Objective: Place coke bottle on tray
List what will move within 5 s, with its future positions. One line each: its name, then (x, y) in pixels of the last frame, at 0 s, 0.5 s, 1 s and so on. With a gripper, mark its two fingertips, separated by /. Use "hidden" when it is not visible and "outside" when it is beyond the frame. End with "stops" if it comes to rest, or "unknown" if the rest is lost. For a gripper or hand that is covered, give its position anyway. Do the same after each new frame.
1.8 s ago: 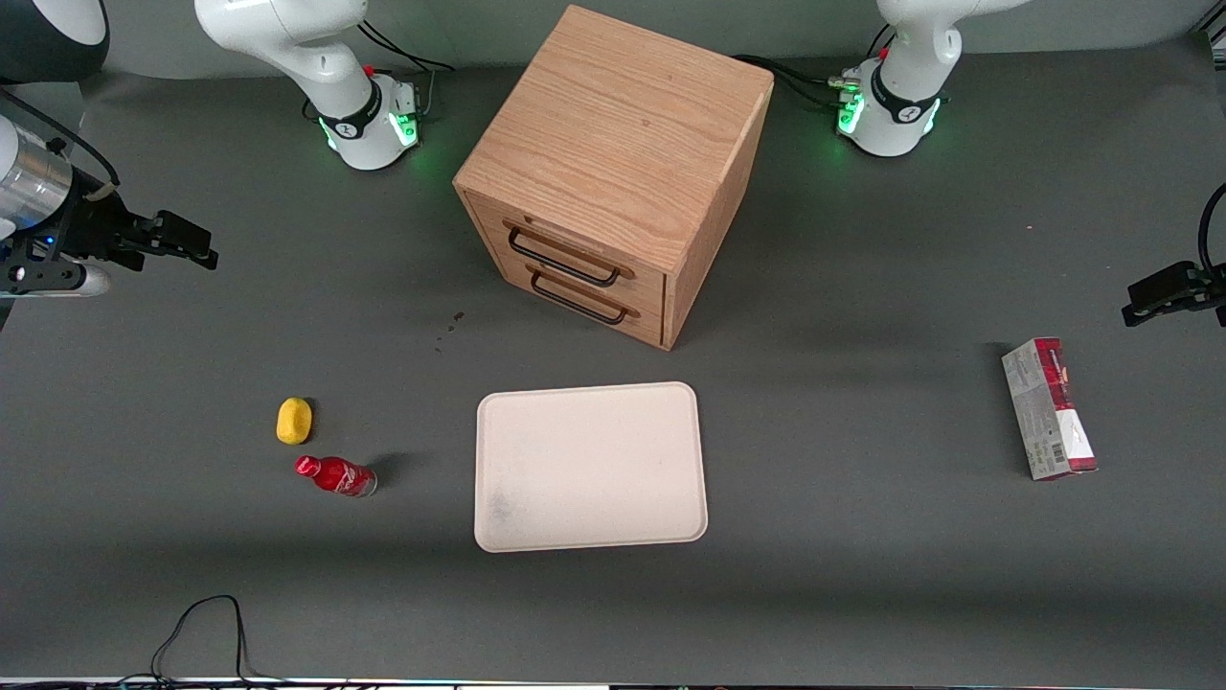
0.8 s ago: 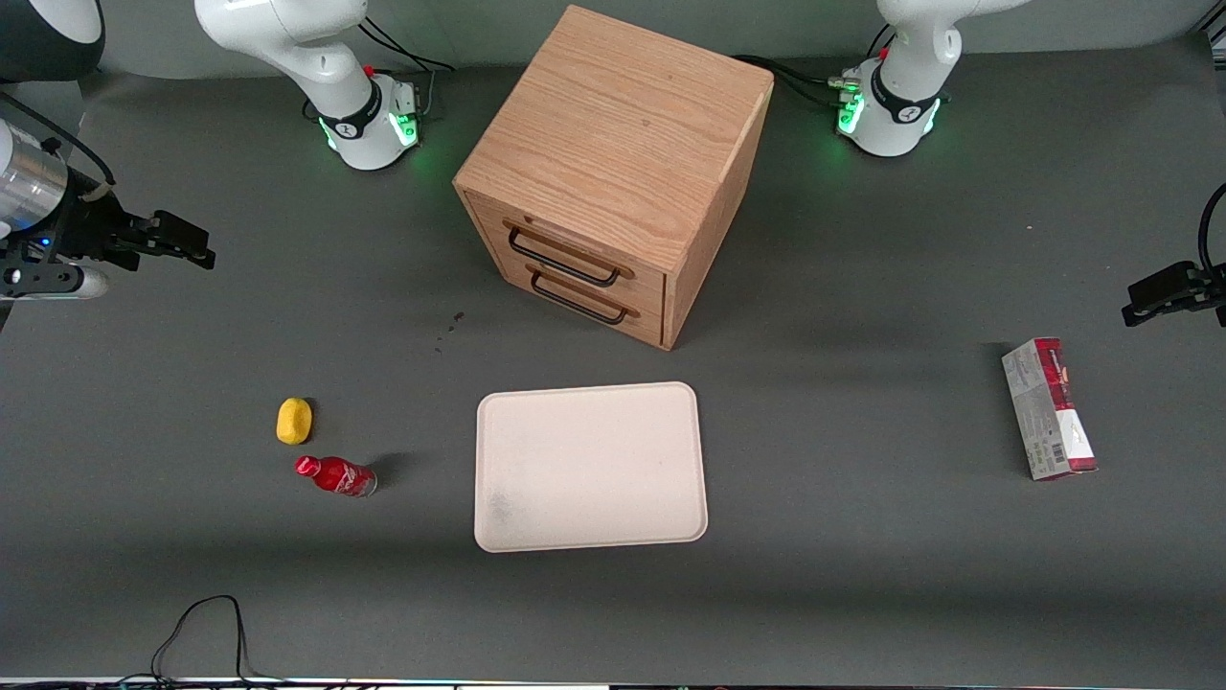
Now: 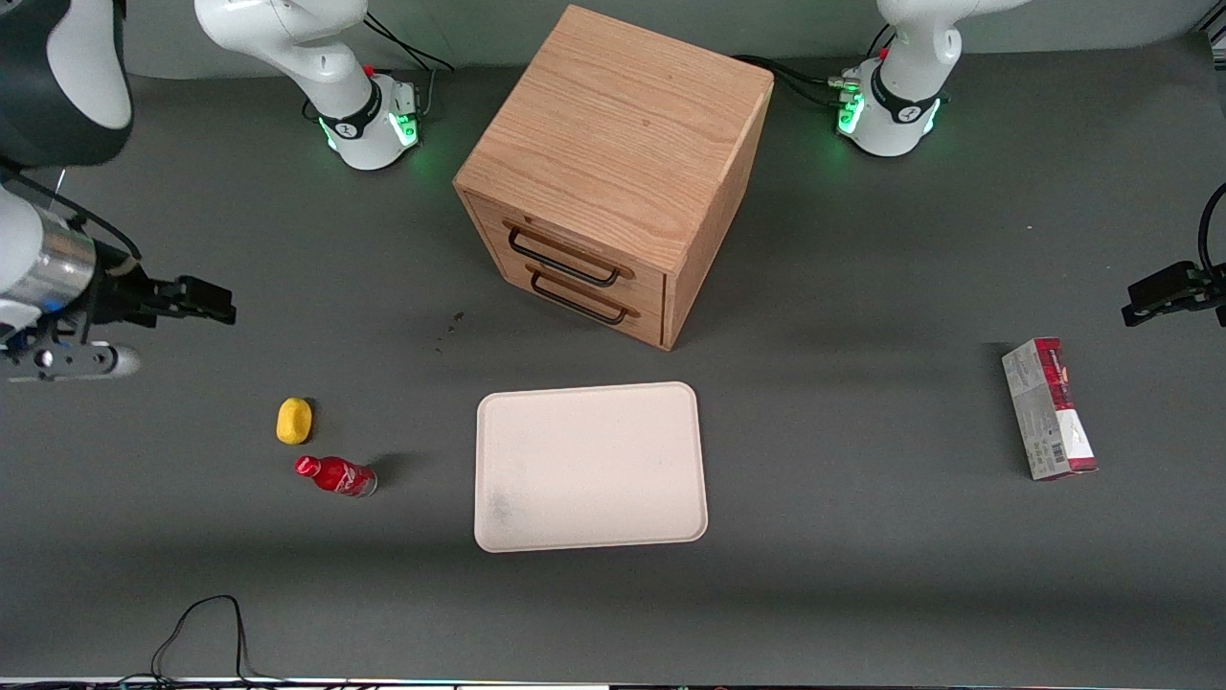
red coke bottle: (339, 475) (339, 475) (339, 475) (339, 475) (339, 475) (339, 475) (339, 475) (339, 475) (338, 473) (323, 444) (294, 391)
gripper: (160, 321)/(232, 319) (206, 402)/(277, 400) (247, 442)/(312, 441) (266, 476)/(325, 478) (278, 479)/(335, 481) (280, 469)/(336, 471) (288, 459)/(338, 461) (301, 461)/(329, 462) (306, 461)/(325, 462) (293, 432)/(312, 433) (242, 361)/(263, 361)

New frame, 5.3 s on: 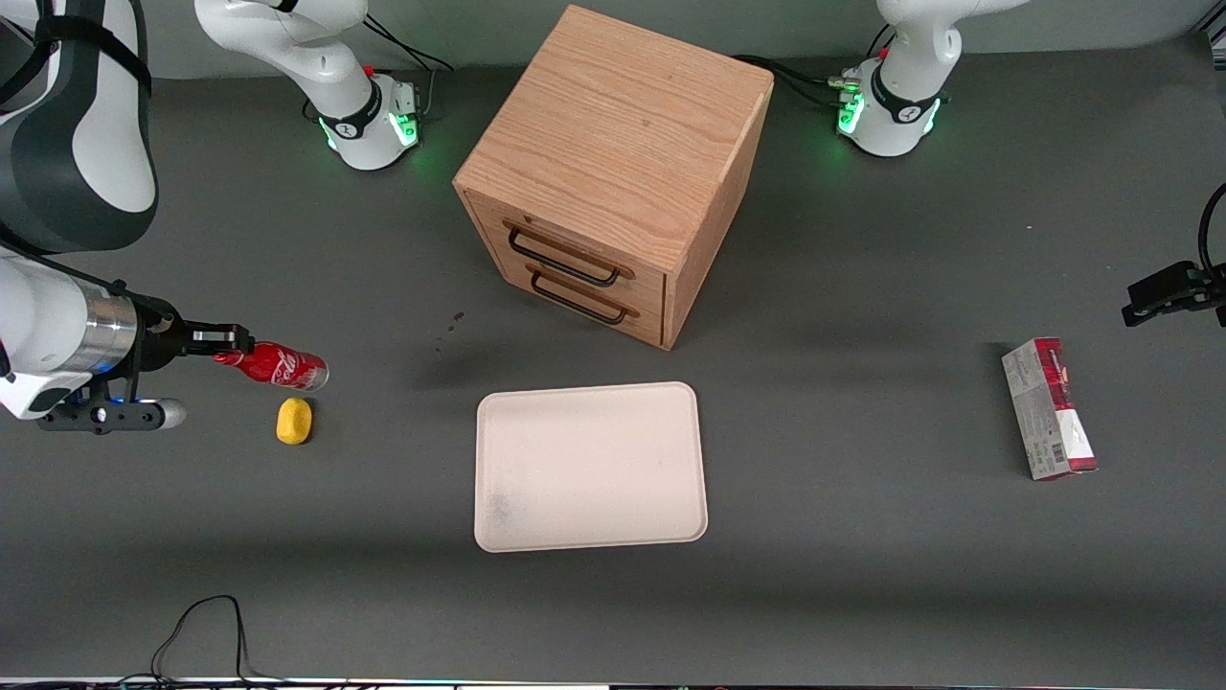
red coke bottle: (280, 366) (348, 392) (414, 438) (438, 480) (460, 495) (480, 499) (488, 504) stops
gripper: (229, 346)/(251, 346) (285, 365)/(307, 367) (377, 416)/(397, 420) (403, 461)/(422, 466) (436, 474)/(454, 479) (457, 473)/(475, 478) (466, 477)/(485, 482) (463, 479)/(489, 487) (446, 475)/(503, 492) (444, 477)/(501, 494) (341, 430)/(406, 440)

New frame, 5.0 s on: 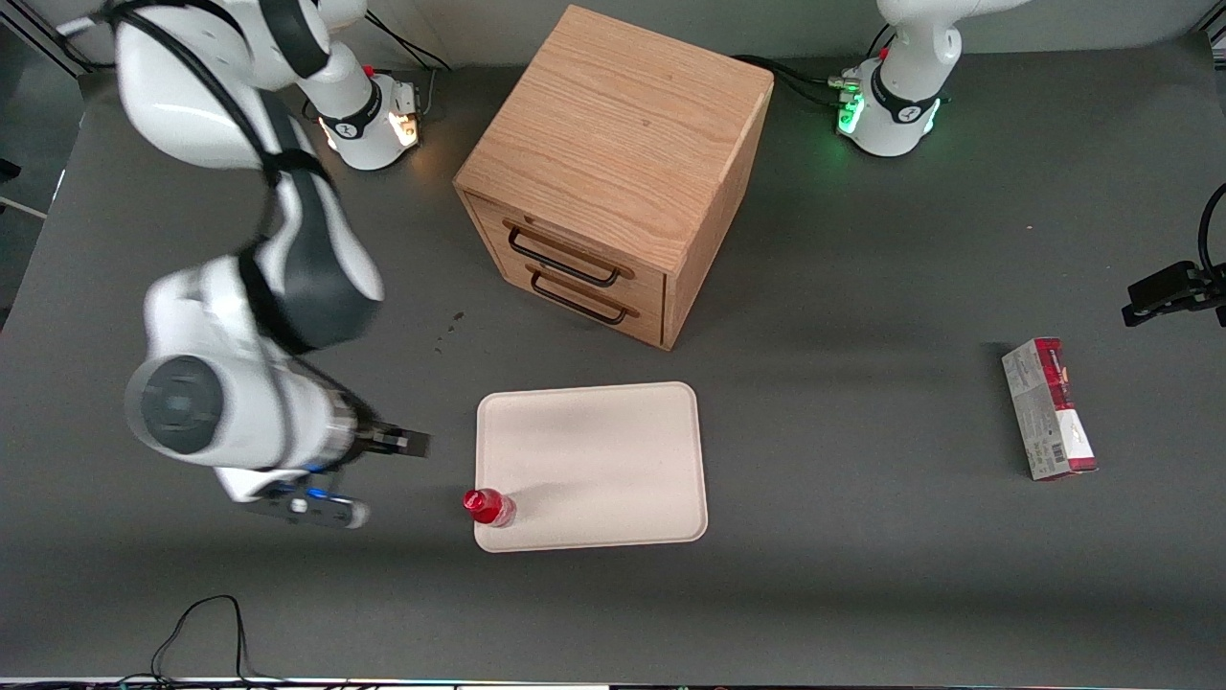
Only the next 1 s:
gripper: (352, 432)/(416, 444) (217, 360)/(285, 357) (198, 295)/(267, 290)

